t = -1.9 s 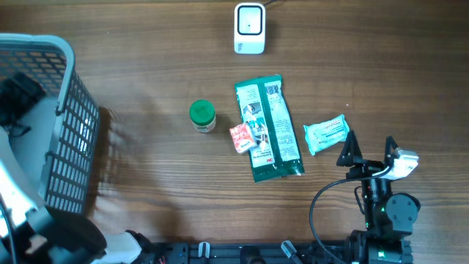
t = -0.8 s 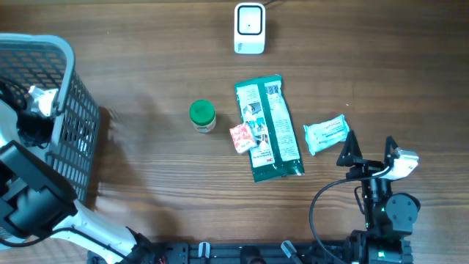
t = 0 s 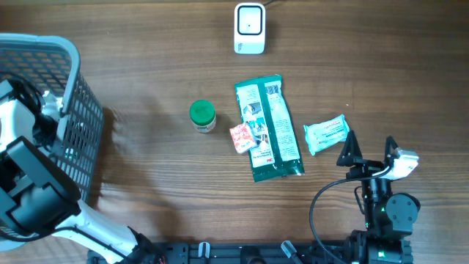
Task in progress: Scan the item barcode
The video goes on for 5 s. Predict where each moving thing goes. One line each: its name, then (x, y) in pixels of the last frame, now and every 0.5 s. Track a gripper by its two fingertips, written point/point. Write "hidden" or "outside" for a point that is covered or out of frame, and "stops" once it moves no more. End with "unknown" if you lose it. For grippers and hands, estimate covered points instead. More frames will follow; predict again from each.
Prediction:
small green and white box: hidden hidden hidden (177, 85) (221, 25) (221, 25) (221, 25) (221, 25) (217, 21) (207, 20) (213, 53)
robot's left gripper: (53, 141)/(87, 142) (65, 139)/(74, 139) (24, 104)/(33, 103) (133, 30)/(144, 34) (255, 76)/(269, 92) (181, 22)/(214, 40) (193, 20)/(219, 40) (206, 27)/(228, 48) (218, 20)/(224, 26) (204, 19)/(205, 20) (200, 42)/(201, 42)

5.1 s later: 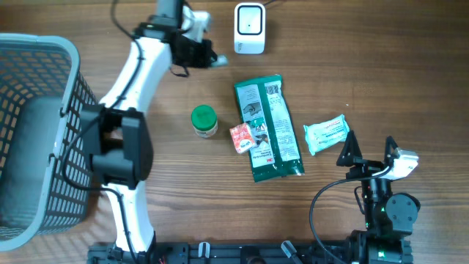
small green and white box: (215, 61) (310, 104) (305, 120) stops
robot's left gripper: (212, 56)/(213, 56) (309, 100)/(311, 102) (268, 75)/(296, 97) outside outside/(63, 25) outside/(22, 134) outside outside (4, 208)/(71, 202) (91, 140)/(128, 130) (110, 159)/(141, 144)
robot's right gripper: (351, 133)/(387, 137) (351, 133)/(387, 137) (351, 133)/(387, 138) (351, 133)/(387, 138) (351, 133)/(387, 138) (351, 133)/(387, 137) (351, 133)/(387, 138) (352, 131)/(379, 139) (302, 163)/(316, 151) (320, 144)/(348, 144) (288, 124)/(314, 130)

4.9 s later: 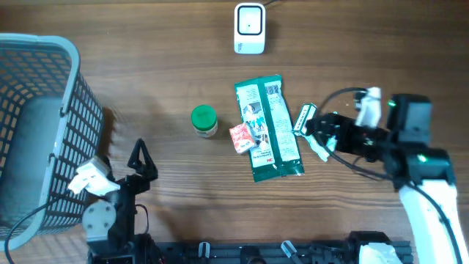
small red and white packet: (243, 138) (243, 138) (243, 138) (240, 139) (237, 141) (243, 139) (240, 124) (236, 91) (254, 24) (261, 9) hidden
robot's left gripper: (107, 154)/(139, 140) (113, 163)/(143, 148) (122, 187)/(152, 169) stops
robot's right gripper: (309, 124)/(335, 130) (251, 129)/(272, 143) (243, 130)/(260, 146) (238, 133)/(255, 149) (248, 144)/(248, 145) (255, 147)/(256, 148) (253, 136)/(253, 137) (257, 79)/(258, 79) (268, 20)/(270, 21) (265, 16)/(267, 17) (307, 33)/(309, 33)

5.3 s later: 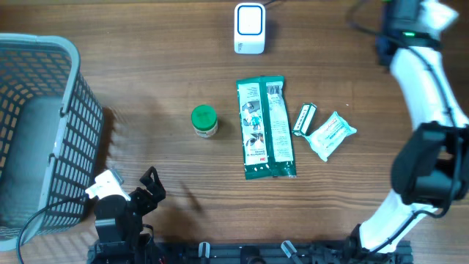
small green and white box: (305, 120) (305, 120) (305, 120) (307, 121) (309, 122) (309, 122) (313, 121) (318, 118) (310, 114) (295, 110) (286, 108)
light teal wipes pack: (331, 136) (331, 136) (331, 136) (333, 139) (336, 142) (341, 144) (344, 145) stops
robot's right gripper: (429, 46)/(430, 47) outside (329, 59)/(353, 82) (291, 104)/(319, 119) (292, 115)/(313, 127) (292, 122)/(321, 137) (312, 129)/(323, 135) (302, 108)/(334, 118) (311, 109)/(331, 116) (310, 106)/(315, 108) (271, 94)/(274, 96)

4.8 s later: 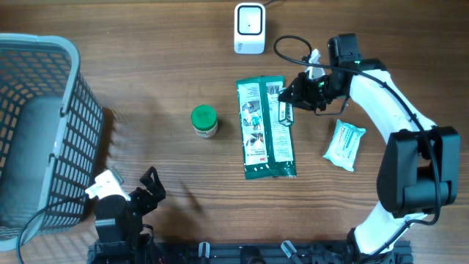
small green and white box: (286, 108) hidden hidden hidden (300, 25) (424, 54) hidden (467, 112) stops
light teal wipes pack: (344, 145) (344, 145) (344, 145) (344, 145) (344, 145) (344, 145) (344, 145) (344, 145) (346, 145) (328, 135) (276, 111)
robot's right gripper: (281, 99)/(285, 101) (268, 82)/(270, 82) (252, 25)/(258, 22) outside (244, 8)/(247, 5) (420, 37)/(425, 35) (427, 56)/(462, 70) (328, 79)/(366, 98) (318, 133)/(344, 150) (340, 130)/(341, 130) (261, 109)/(261, 110)

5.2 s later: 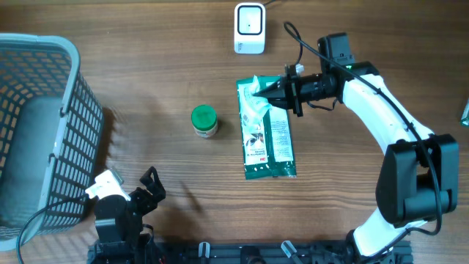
large green and white pouch: (266, 127) (266, 127) (266, 127) (266, 127) (266, 127) (266, 127) (266, 127) (266, 127) (265, 126) (272, 125) (301, 126)
light teal wipes pack: (256, 101) (254, 68) (263, 10) hidden hidden (446, 95) (442, 91) (437, 86) stops
robot's right gripper: (256, 97)/(256, 99) (252, 78)/(253, 78) outside (243, 12)/(244, 12) (349, 22)/(350, 23) (463, 77)/(464, 78) (409, 36)/(435, 64) (268, 102)/(298, 104) (261, 120)/(289, 121) (276, 118)/(277, 118) (281, 98)/(304, 96)

